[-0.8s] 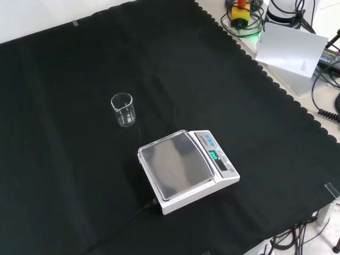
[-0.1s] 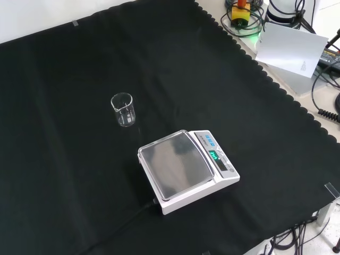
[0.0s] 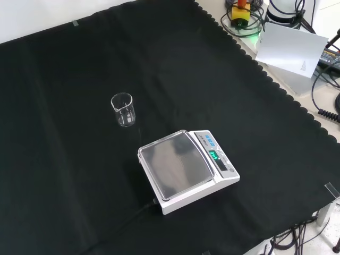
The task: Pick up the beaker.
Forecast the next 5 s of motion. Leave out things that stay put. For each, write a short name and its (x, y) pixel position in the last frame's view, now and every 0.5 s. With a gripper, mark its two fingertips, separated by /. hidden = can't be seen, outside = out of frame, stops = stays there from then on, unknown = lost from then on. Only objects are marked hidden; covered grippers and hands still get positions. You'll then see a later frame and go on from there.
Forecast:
robot gripper: outside outside (118, 10)/(171, 28) (104, 41)/(155, 54) (90, 73)/(140, 81) (91, 90)/(140, 95) (92, 101)/(139, 104) (93, 109)/(138, 112) (98, 112)/(137, 115) (103, 116)/(136, 119) (107, 118)/(135, 122)

